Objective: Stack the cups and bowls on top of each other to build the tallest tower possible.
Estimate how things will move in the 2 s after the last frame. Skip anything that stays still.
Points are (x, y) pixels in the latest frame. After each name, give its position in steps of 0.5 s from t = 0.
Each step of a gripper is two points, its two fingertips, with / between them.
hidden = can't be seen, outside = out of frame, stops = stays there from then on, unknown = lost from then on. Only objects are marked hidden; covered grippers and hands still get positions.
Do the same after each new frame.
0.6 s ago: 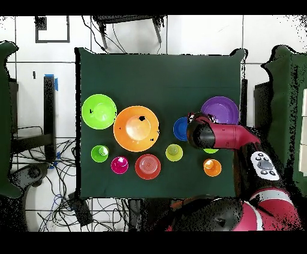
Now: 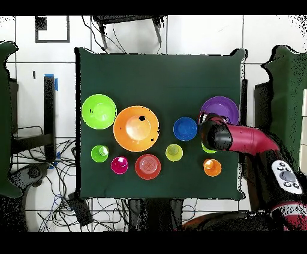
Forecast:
robot gripper: (200, 127)/(218, 129) (207, 127)/(224, 130) (204, 127)/(222, 130) (192, 128)/(211, 130) (185, 132)/(204, 133)

